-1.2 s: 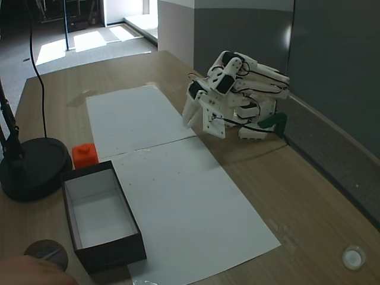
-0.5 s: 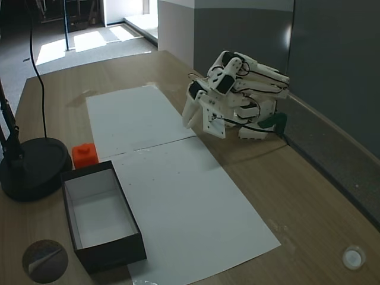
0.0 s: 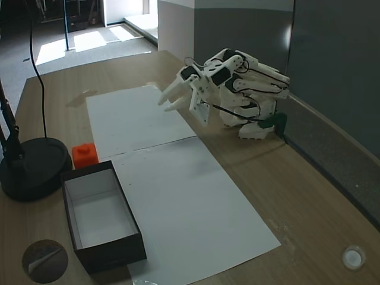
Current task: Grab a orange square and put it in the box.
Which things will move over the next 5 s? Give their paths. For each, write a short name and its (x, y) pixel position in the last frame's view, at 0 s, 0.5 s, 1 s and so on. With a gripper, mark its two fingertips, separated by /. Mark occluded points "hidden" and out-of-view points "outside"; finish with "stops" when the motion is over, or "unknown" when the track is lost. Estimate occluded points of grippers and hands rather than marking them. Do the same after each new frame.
orange cube: (85, 157) (85, 157) (85, 157) (85, 157) (85, 157) (86, 157) (88, 156) (91, 156) (77, 122) (67, 99) (90, 152)
white robot gripper: (159, 105)/(165, 110) (148, 47)/(155, 83) (99, 103)/(135, 114) (64, 109)/(100, 118) (65, 132)/(100, 140) (68, 142)/(99, 148) (71, 148)/(98, 152) (77, 153)/(98, 154) (67, 111)/(89, 118) (60, 82)/(85, 92) (81, 140)/(108, 141)

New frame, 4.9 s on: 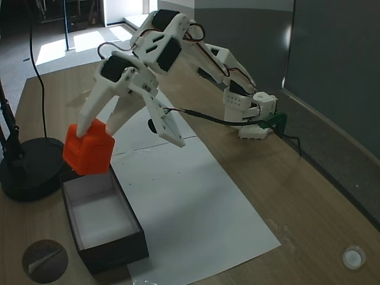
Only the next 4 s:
orange cube: (88, 148) (100, 176) (104, 209) (104, 214) stops
white robot gripper: (80, 135)/(107, 137) (90, 168)/(115, 163) (75, 165)/(110, 169) outside outside outside (197, 26)/(196, 31) (174, 80)/(175, 84) (173, 116)/(176, 119)

